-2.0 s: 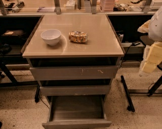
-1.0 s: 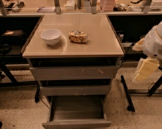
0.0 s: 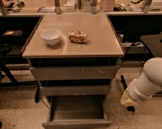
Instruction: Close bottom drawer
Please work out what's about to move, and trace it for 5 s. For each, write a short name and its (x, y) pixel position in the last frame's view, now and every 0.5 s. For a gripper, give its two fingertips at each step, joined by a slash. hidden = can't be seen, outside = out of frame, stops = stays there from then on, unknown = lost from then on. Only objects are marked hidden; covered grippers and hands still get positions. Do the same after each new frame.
robot gripper with yellow fingers: (121, 100)/(122, 103) (119, 103)/(120, 106) (117, 106)/(118, 108) (114, 113)/(115, 116) (110, 116)/(111, 118) (109, 116)/(110, 118) (106, 114)/(107, 117) (104, 114)/(105, 117) (103, 115)/(104, 117) (102, 116)/(103, 118) (100, 118)/(100, 120)

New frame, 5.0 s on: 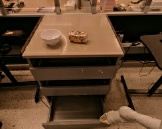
gray wooden drawer: (77, 111) (77, 111) (77, 112) (77, 113) (77, 114) (77, 113) (77, 111) (77, 108) (77, 108) stops
robot gripper with yellow fingers: (100, 118)/(100, 120) (100, 120)/(100, 123) (100, 121)/(100, 124) (100, 125)/(101, 127) (100, 127)/(101, 128) (100, 126)/(100, 128) (97, 126)/(98, 128) (97, 125)/(98, 127) (97, 125)/(98, 127) (97, 122)/(97, 128) (97, 120)/(96, 128)

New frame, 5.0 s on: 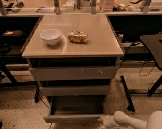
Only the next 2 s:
gray wooden drawer: (77, 107) (77, 101) (77, 96) (76, 94) (76, 94)
robot gripper with yellow fingers: (97, 120)/(96, 128) (97, 113)/(97, 126) (91, 107)/(91, 118) (92, 107)/(91, 120) (94, 102)/(93, 125)

